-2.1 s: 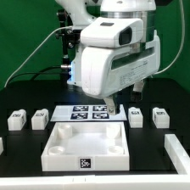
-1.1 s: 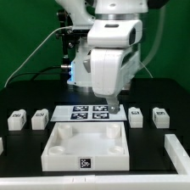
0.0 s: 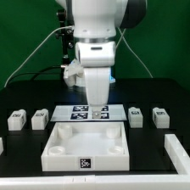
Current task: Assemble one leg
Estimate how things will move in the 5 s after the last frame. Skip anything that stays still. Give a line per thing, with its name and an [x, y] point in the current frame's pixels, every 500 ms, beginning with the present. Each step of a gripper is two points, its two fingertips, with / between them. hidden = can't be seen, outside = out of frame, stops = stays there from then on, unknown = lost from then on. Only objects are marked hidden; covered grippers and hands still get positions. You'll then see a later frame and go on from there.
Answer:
white square tabletop: [86, 147] [86, 147] [87, 147] [88, 146] [88, 146] [124, 153] [136, 155] stops
gripper: [98, 115]/[96, 104] [90, 130]/[90, 117] [88, 130]/[88, 121] [88, 126]/[88, 125] [88, 126]/[88, 125] [110, 133]/[110, 132] [125, 138]/[125, 136] [125, 140]/[124, 135] [126, 145]/[123, 131] [126, 145]/[123, 130] [137, 121]/[142, 110]

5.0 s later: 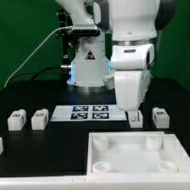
white table leg: [161, 118] [161, 118] [161, 118] [161, 118] [161, 118] [161, 118] [161, 118] [162, 118] [162, 118] [160, 105] [154, 98]
gripper: [137, 121]/[142, 110] [153, 115]/[175, 107] [153, 113]/[180, 107] [161, 110]/[188, 106] [156, 108]/[183, 105] [151, 113]/[176, 111] [151, 116]/[176, 114] [158, 115]/[169, 114] [158, 115]/[169, 114] [156, 103]/[168, 102] [144, 89]/[157, 86]

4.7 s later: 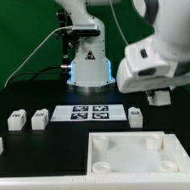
white table leg: [159, 98] [152, 98] [148, 97] [152, 93] [157, 94] [169, 116] [170, 127] [169, 136] [170, 142] [169, 143] [168, 144]
gripper: [153, 94]/[165, 92] [140, 89]/[153, 86] [139, 91]/[153, 89] [144, 79]/[159, 77] [144, 82]/[159, 80] [159, 103]/[175, 101] [157, 117]/[173, 114] [156, 129]/[172, 126] [158, 135]/[174, 132] [157, 134]/[174, 132] [158, 137]/[174, 135]

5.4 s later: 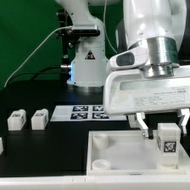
gripper: [156, 138]/[175, 136] [147, 139]/[183, 135] [147, 139]/[183, 135] [150, 128]/[187, 123] [152, 131]/[188, 125] [147, 144]/[186, 138] [157, 142]/[176, 140] [156, 141]/[174, 144] [156, 139]/[165, 146] [153, 136]/[168, 150] [152, 137]/[188, 145]

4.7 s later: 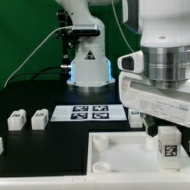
gripper: [154, 137]/[183, 149] [151, 139]/outside [159, 141]/[184, 140] [162, 139]/[181, 142] [166, 139]/[177, 147] [168, 138]/[177, 149] [154, 138]/[187, 149] [149, 143]/outside [153, 144]/[188, 144] [160, 143]/[176, 147] [166, 141]/[169, 149]

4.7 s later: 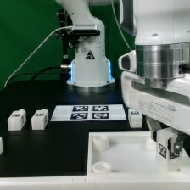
gripper: [161, 142]/[173, 148] [168, 140]/[169, 149] [159, 141]/[185, 152] [154, 144]/outside [156, 145]/outside [163, 144]/[181, 147] [166, 142]/[175, 149] [171, 142]/[172, 150] [166, 136]/[177, 152] [157, 117]/[188, 123] [158, 116]/outside

